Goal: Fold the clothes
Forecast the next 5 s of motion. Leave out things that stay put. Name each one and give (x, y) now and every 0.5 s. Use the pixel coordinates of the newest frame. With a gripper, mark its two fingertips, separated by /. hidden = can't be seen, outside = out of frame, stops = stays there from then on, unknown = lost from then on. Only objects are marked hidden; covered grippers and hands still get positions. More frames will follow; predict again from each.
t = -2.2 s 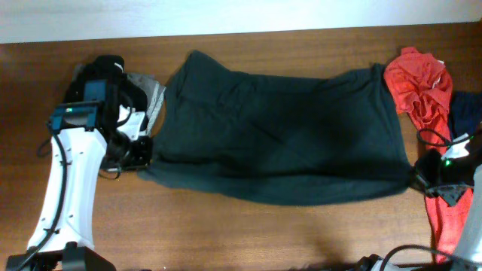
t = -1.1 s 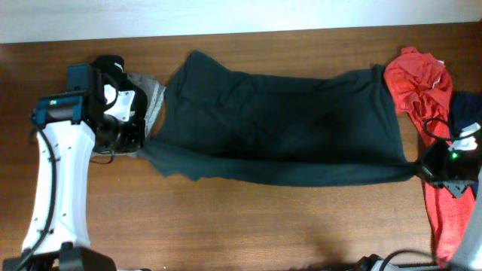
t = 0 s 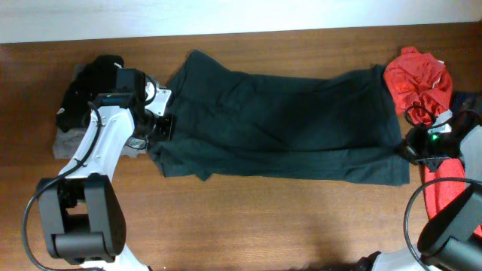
robot's left gripper: (171, 133)/(171, 133) (164, 132)/(166, 132) (148, 91)/(168, 93) (185, 68)/(204, 70) (184, 79)/(201, 80) (184, 88)/(193, 89) (187, 75)/(187, 75) (187, 73)/(187, 73) (191, 65)/(191, 65) stops
robot's right gripper: (394, 149)/(395, 150) (399, 152)/(403, 155) (398, 134)/(413, 148) (371, 94)/(394, 105) (372, 97)/(396, 109) (372, 99)/(395, 111) (372, 100)/(396, 111) (383, 87)/(404, 95) (375, 75)/(395, 83) (381, 79)/(391, 83) (414, 89)/(423, 97)

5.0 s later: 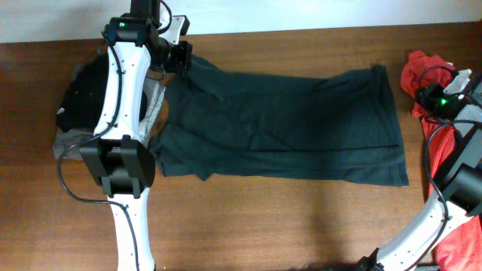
dark green Nike T-shirt: (276, 125) (276, 125) (276, 125) (277, 125) (278, 125) (276, 128) (273, 132) (270, 137) stops
robot's left gripper: (191, 65)/(191, 65) (191, 65)/(191, 65) (191, 65)/(191, 65) (191, 67)/(191, 67) (191, 68)/(191, 68) (174, 85)/(174, 85) (180, 110)/(180, 110) (174, 123)/(174, 123) (159, 113)/(180, 111) (123, 93)/(152, 91) (173, 153)/(192, 155)
robot's right gripper: (414, 89)/(423, 97) (364, 75)/(379, 83) (376, 62)/(394, 69) (375, 72)/(386, 76) (394, 65)/(396, 65) (394, 82)/(396, 83) (396, 107)/(398, 108) (397, 122)/(399, 124) (396, 107)/(407, 115) (405, 123)/(423, 137) (384, 152)/(403, 166)

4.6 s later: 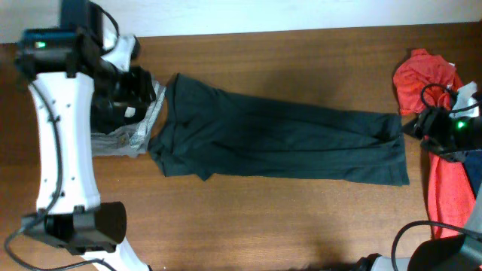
robot's left gripper: (131, 105)/(156, 103) (182, 162)/(200, 164) (200, 168)/(212, 172) (199, 167)/(210, 171) (206, 172)/(206, 172) (198, 169)/(210, 174) (199, 180)/(207, 183) (204, 180)/(204, 180) (206, 139)/(206, 139) (204, 126)/(213, 130) (196, 117)/(217, 126)
robot's right gripper: (401, 129)/(420, 143) (379, 157)/(398, 172) (376, 161)/(395, 175) (376, 160)/(395, 175) (376, 160)/(395, 174) (376, 160)/(395, 174) (376, 160)/(395, 174) (376, 160)/(395, 174) (376, 160)/(395, 174) (376, 160)/(395, 174) (379, 153)/(399, 168)

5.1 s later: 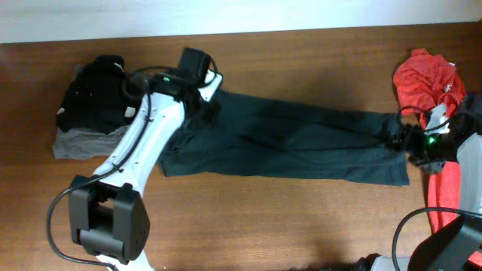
dark green Nike T-shirt: (269, 138) (269, 138) (269, 138) (268, 137) (267, 137) (263, 137) (259, 136) stops
robot's left gripper: (191, 110)/(213, 118) (168, 98)/(193, 104) (167, 98)/(193, 105) (154, 96)/(181, 102) (136, 85)/(165, 89) stops
robot's right gripper: (385, 144)/(407, 158) (391, 140)/(412, 153) (384, 141)/(397, 150) (410, 144)/(410, 144) (370, 121)/(371, 121) (291, 129)/(291, 129) (266, 127)/(281, 126) (295, 134)/(295, 134) (279, 142)/(289, 141) (293, 105)/(307, 105) (295, 110)/(297, 110)

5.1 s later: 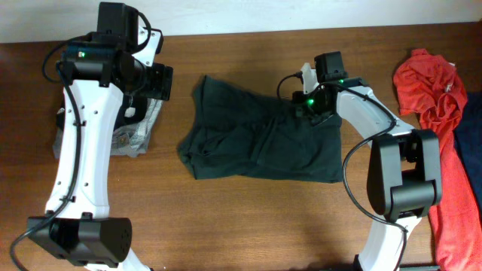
robot's left gripper: (137, 84)/(168, 89) (137, 84)/(168, 89) (136, 83)/(169, 88) (135, 84)/(169, 89) (135, 86)/(169, 90) (135, 86)/(169, 91) (135, 88)/(169, 93) (160, 122)/(195, 123) (183, 126)/(210, 126) (197, 127)/(218, 128) (217, 137)/(219, 137)
robot's right gripper: (291, 108)/(291, 108) (262, 96)/(274, 95) (274, 125)/(290, 128) (251, 155)/(273, 152) (253, 153)/(270, 152) (253, 160)/(259, 160) (263, 161)/(264, 161) (297, 116)/(316, 115) (324, 116)/(346, 116) stops

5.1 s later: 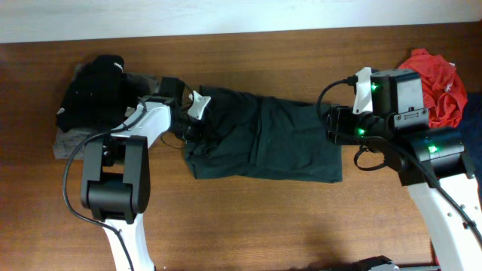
dark green Nike T-shirt: (261, 137) (238, 140) (238, 140) (253, 142) (253, 142) (253, 142) (255, 144) (256, 144) (256, 141) (255, 143) (254, 145)
robot's left gripper: (218, 137)/(218, 137) (182, 131)/(183, 131) (215, 115)/(216, 115) (264, 136)/(272, 142) (259, 119)/(280, 134) (205, 115)/(205, 115) (264, 128)/(264, 128) (272, 117)/(275, 117) (218, 115)/(229, 115) (224, 162)/(233, 163) (206, 131)/(224, 132)
robot's right gripper: (324, 118)/(346, 119) (324, 119)/(346, 119) (324, 116)/(346, 116) (337, 119)/(362, 122) (342, 119)/(368, 123) (352, 122)/(380, 128) (352, 124)/(381, 130) (344, 124)/(375, 130) (295, 110)/(297, 111) (298, 102)/(298, 102) (302, 112)/(309, 114)

